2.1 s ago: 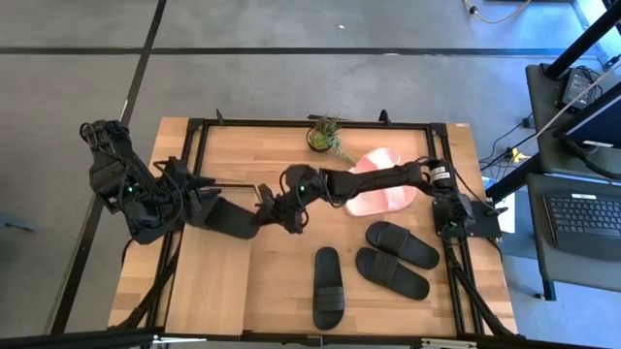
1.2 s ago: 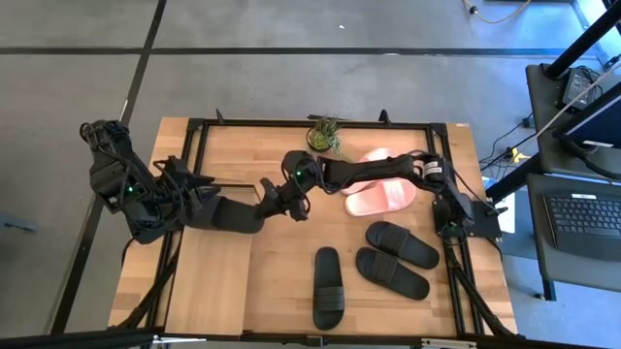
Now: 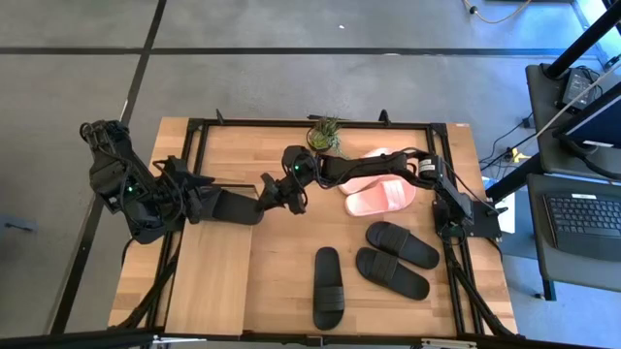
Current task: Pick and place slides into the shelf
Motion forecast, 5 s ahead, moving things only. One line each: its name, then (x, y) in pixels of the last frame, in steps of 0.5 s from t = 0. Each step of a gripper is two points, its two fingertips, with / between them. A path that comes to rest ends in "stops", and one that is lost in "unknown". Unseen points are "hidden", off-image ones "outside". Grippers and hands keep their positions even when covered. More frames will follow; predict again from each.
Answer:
robot's right gripper: (257, 211)/(254, 209) (257, 210)/(254, 207) (257, 209)/(253, 205) (257, 206)/(250, 201) (254, 196)/(247, 189) (258, 198)/(250, 192) (259, 196)/(250, 189) (259, 194)/(251, 187) (259, 192)/(250, 185) (269, 197)/(259, 190) (289, 194)/(279, 185)

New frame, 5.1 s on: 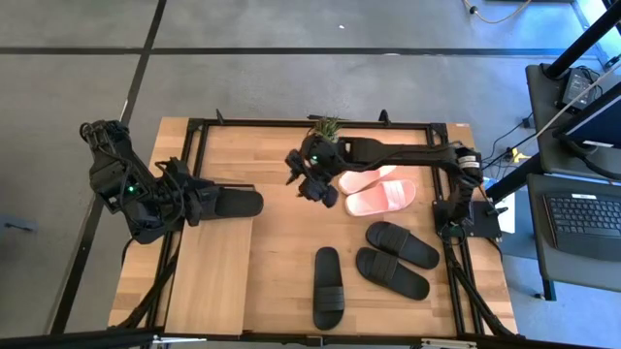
black slide sandal: (328, 289) (328, 289) (328, 289) (328, 289) (328, 289) (328, 291) (327, 293) (299, 274) (251, 243) (231, 224) (218, 225)
robot's right gripper: (298, 198)/(288, 187) (322, 231)/(313, 218) (322, 248)/(318, 236) (326, 251)/(325, 240) (324, 255)/(323, 243) (327, 265)/(326, 255) (329, 262)/(329, 260) (299, 249)/(300, 248) (280, 217)/(282, 216) (269, 209)/(271, 209) (249, 216)/(252, 216)

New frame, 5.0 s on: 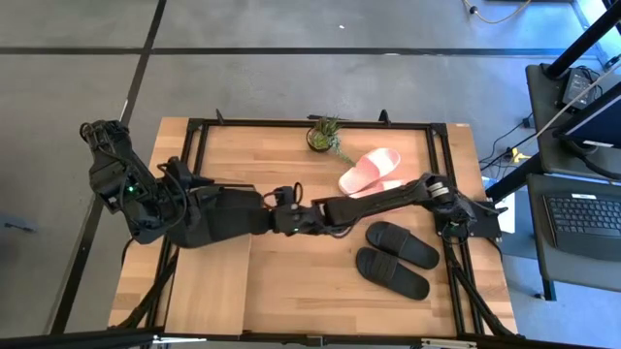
black slide sandal: (218, 225) (219, 227) (220, 229) (221, 230) (220, 229) (218, 231) (216, 235) (216, 235) (216, 236) stops
robot's right gripper: (249, 216)/(252, 216) (246, 229)/(248, 229) (252, 228)/(255, 228) (253, 226)/(255, 227) (252, 225)/(255, 226) (248, 229)/(251, 229) (248, 230)/(250, 230) (248, 231)/(251, 231) (249, 233)/(251, 233) stops

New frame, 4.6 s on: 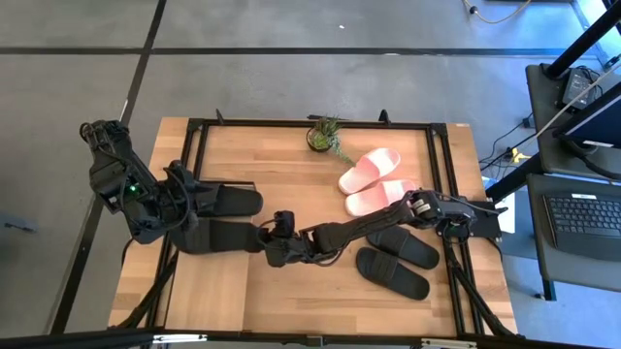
robot's left gripper: (213, 190)/(217, 201) (213, 190)/(218, 201) (214, 190)/(218, 201) (213, 192)/(217, 203) (213, 192)/(217, 203) (213, 192)/(217, 203) (212, 193)/(216, 204) (212, 193)/(216, 204) (212, 192)/(216, 204) (212, 196)/(215, 208) (227, 225)/(225, 238)
robot's right gripper: (251, 233)/(253, 234) (252, 236)/(255, 236) (252, 235)/(257, 236) (253, 231)/(259, 232) (252, 233)/(258, 233) (249, 232)/(262, 233) (235, 243)/(245, 229) (228, 250)/(233, 232) (232, 261)/(234, 241) (244, 272)/(246, 253) (263, 257)/(260, 236)

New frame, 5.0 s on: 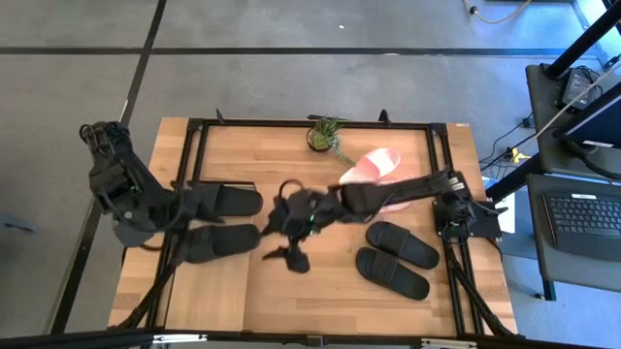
robot's left gripper: (227, 225)/(225, 238) (234, 275)/(230, 290) (207, 294)/(207, 307) (208, 276)/(210, 288) (209, 258)/(213, 270) (209, 249)/(214, 261) (200, 257)/(204, 269) (218, 237)/(220, 251) (210, 201)/(210, 213) (210, 194)/(209, 206) (210, 192)/(210, 204)
robot's right gripper: (263, 257)/(260, 236) (285, 235)/(281, 214) (307, 232)/(301, 215) (307, 229)/(301, 212) (307, 229)/(302, 212) (307, 229)/(302, 212) (307, 230)/(302, 212) (306, 227)/(303, 214) (318, 216)/(327, 209) (355, 236)/(366, 236) (393, 254)/(408, 255)

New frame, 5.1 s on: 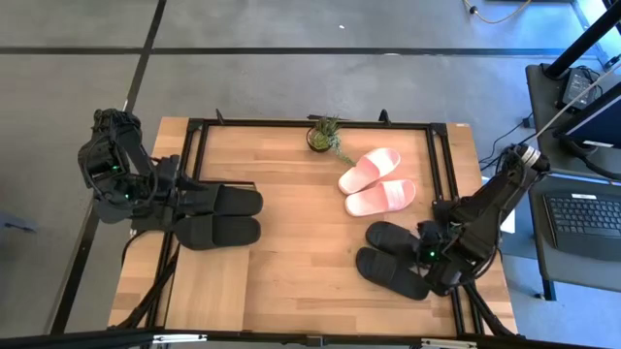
black slide sandal: (402, 244) (402, 244) (402, 244) (402, 244) (402, 244) (403, 244) (403, 244) (402, 246) (400, 247) (395, 243) (370, 236)
robot's left gripper: (211, 191)/(210, 203) (213, 189)/(213, 200) (218, 199)/(220, 210) (222, 199)/(224, 210) stops
robot's right gripper: (401, 256)/(416, 255) (430, 259)/(446, 255) (427, 255)/(444, 250) (424, 260)/(439, 256) (426, 260)/(442, 255) (423, 261)/(438, 256) (425, 261)/(438, 256) (435, 258)/(436, 258) (434, 255)/(435, 255) (437, 244)/(437, 244) (416, 237)/(416, 237)

